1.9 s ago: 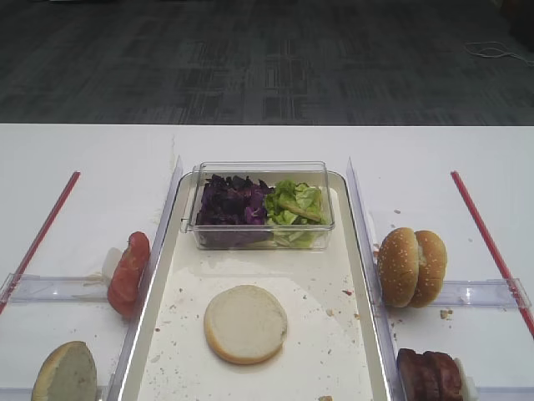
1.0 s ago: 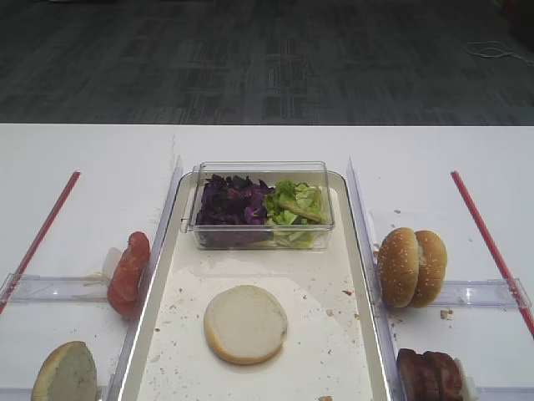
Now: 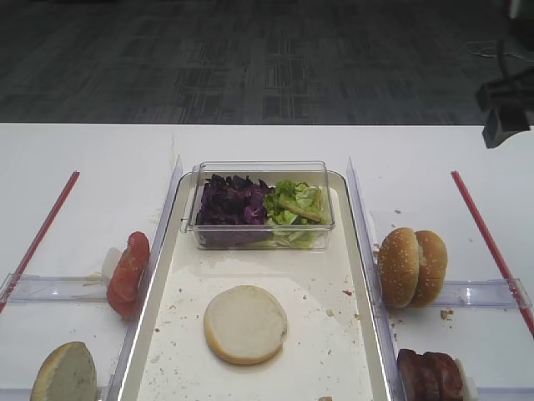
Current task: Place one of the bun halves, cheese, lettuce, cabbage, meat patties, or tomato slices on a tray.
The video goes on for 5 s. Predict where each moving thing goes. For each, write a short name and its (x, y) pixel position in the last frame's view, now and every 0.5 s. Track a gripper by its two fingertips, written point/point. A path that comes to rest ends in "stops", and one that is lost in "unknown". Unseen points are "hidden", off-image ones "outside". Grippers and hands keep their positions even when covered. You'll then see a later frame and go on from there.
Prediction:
robot's right gripper: (499, 139)/outside (456, 171)/(506, 167) (445, 172)/(494, 170) (419, 173)/(466, 173) (333, 161)/(376, 154) (275, 171)/(315, 160) (275, 170)/(313, 159) (270, 190)/(302, 180) (281, 203)/(311, 194) (284, 211)/(308, 203) (292, 208)/(300, 206)

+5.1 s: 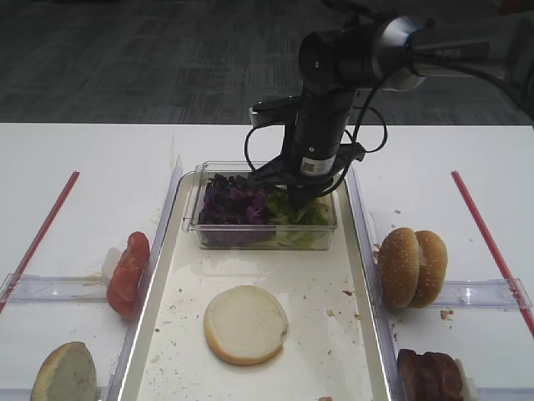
green lettuce leaf: (297, 207) (296, 203) (294, 181) (276, 165) (258, 150) (249, 199) (240, 248) (238, 282) (238, 304) (236, 318) (236, 323)
robot's right gripper: (294, 208)/(298, 206) (294, 197)/(299, 195) (290, 159)/(295, 158) (273, 148)/(278, 147) (255, 127)/(261, 126) (254, 161)/(260, 159) (238, 228)/(245, 225) (230, 243)/(237, 240) (233, 281)/(238, 277) (240, 303)/(245, 299) (238, 307)/(244, 303)

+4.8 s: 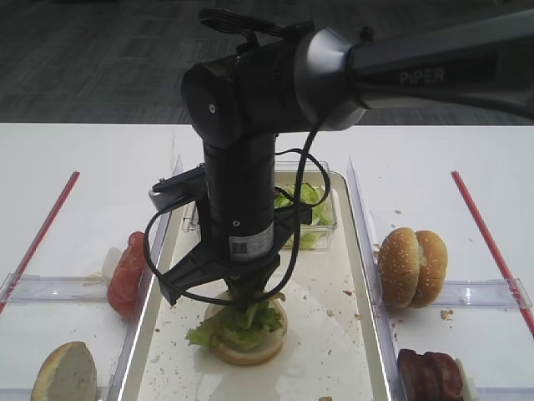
robot's right gripper: (239, 308)/(245, 304) (237, 309)/(242, 305) (239, 312)/(244, 308) (224, 322)/(259, 298) (219, 326)/(270, 289) (230, 330)/(280, 292) (205, 282)/(259, 247) (188, 245)/(244, 211) (203, 238)/(253, 199) (281, 186)/(328, 161) (376, 149)/(428, 135)

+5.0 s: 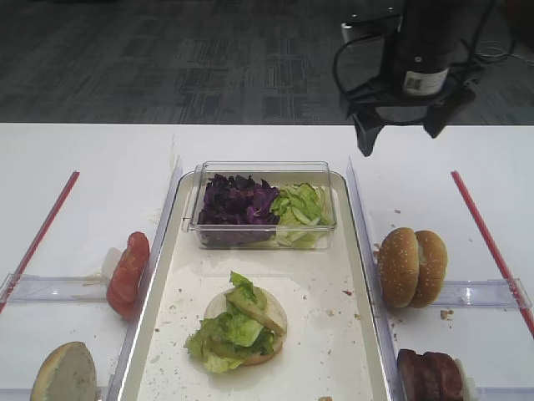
robot's right gripper: (369, 151)/(420, 136) (434, 137)/(489, 127) (466, 134)/(522, 125) (475, 116)/outside (532, 135)/outside outside outside outside outside stops

